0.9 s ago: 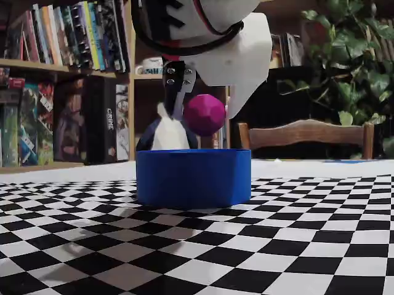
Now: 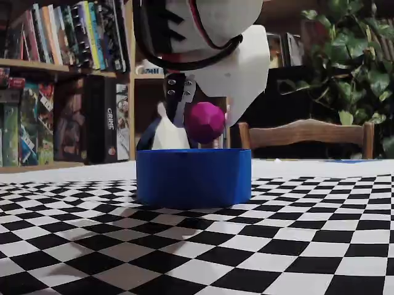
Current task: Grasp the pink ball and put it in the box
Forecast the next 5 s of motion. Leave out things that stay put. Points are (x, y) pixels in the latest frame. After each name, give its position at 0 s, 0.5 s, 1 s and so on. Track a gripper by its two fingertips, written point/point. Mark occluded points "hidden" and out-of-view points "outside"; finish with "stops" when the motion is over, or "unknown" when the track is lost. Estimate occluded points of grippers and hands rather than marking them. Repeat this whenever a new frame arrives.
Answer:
white robot gripper: (178, 127)/(229, 125) (178, 124)/(229, 123) (179, 122)/(228, 122) (179, 124)/(228, 124) (179, 125)/(228, 125) (179, 125)/(228, 125) (181, 119)/(228, 119) (193, 90)/(226, 92) (205, 60)/(224, 65) (215, 36)/(223, 42) (218, 32)/(223, 38)

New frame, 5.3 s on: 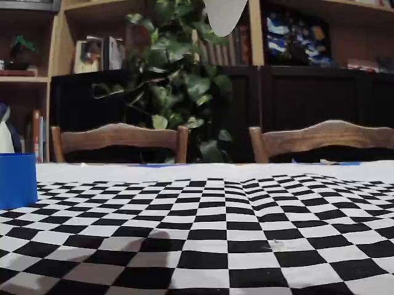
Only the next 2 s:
white robot gripper: (219, 29)/(223, 36) (220, 85)/(223, 94) (221, 140)/(223, 152) (222, 156)/(224, 169) (223, 161)/(225, 175)

